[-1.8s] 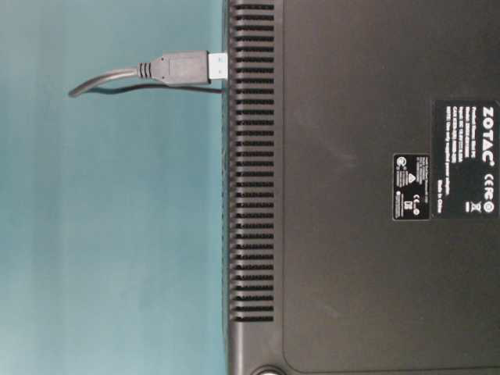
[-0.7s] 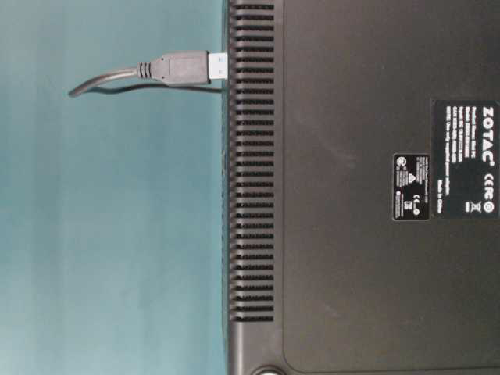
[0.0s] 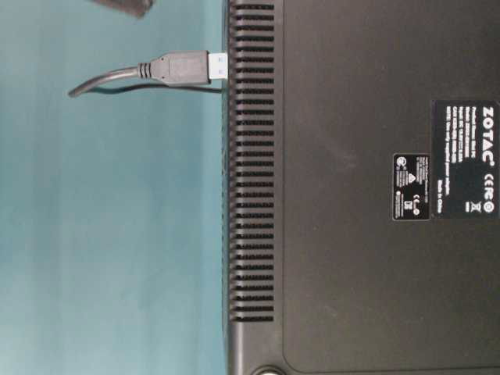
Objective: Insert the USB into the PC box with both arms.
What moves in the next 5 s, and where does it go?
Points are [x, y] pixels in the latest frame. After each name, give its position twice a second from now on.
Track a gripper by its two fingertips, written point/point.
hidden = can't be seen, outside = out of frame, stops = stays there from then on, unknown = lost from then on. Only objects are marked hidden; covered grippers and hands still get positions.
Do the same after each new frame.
black USB cable plug: [185, 68] [185, 68] [185, 68] [185, 68] [182, 68] [165, 92] [149, 130] [165, 161] [174, 165] [180, 166] [180, 166]
black robot gripper: [146, 8]/[142, 13] [155, 55]/[153, 61] [164, 61]/[163, 73] [178, 66]/[176, 80] [180, 72]/[177, 81] [160, 95]/[157, 101] [144, 131]/[140, 137] [162, 163]/[158, 169] [170, 168]/[166, 173] [177, 169]/[172, 174] [177, 168]/[172, 173]

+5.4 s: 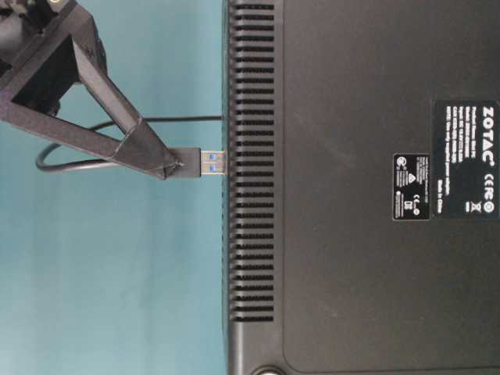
black USB cable plug: [180, 162] [192, 163] [194, 164] [196, 164] stops
black robot gripper: [177, 164]/[173, 170] [192, 166]/[187, 171] [194, 166]/[190, 171] [197, 166]/[192, 172] [199, 167]/[194, 172] [199, 168]/[194, 173] [199, 169]/[195, 174] [168, 180]/[166, 173] [148, 178]/[147, 175] [145, 173]/[141, 177] [147, 172]/[143, 175]

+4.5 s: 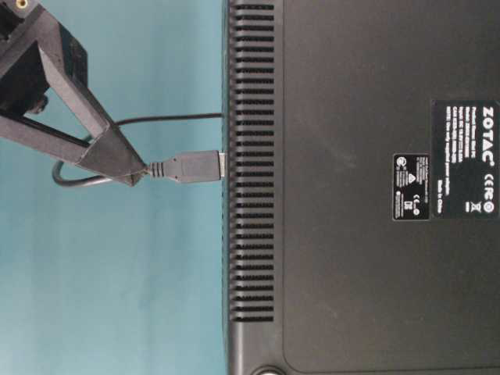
black robot gripper: [145, 173]/[141, 177] [147, 172]/[143, 175] [149, 171]/[145, 174] [151, 168]/[148, 171] [154, 168]/[151, 171] [157, 168]/[153, 171] [159, 167]/[156, 170] [159, 167]/[156, 170] [160, 166]/[157, 170] [161, 160]/[158, 163] [181, 145]/[176, 148]

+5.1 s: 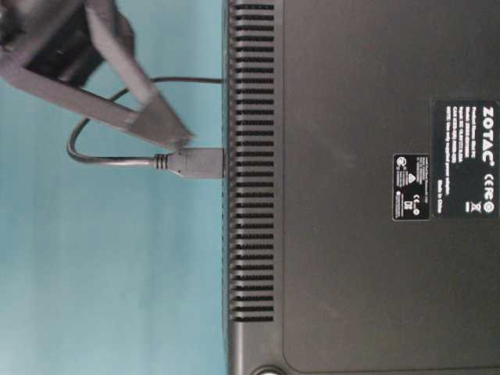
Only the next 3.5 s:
black robot gripper: [186, 141]/[180, 145] [148, 103]/[143, 107] [109, 64]/[105, 69] [92, 22]/[88, 28] outside outside outside outside

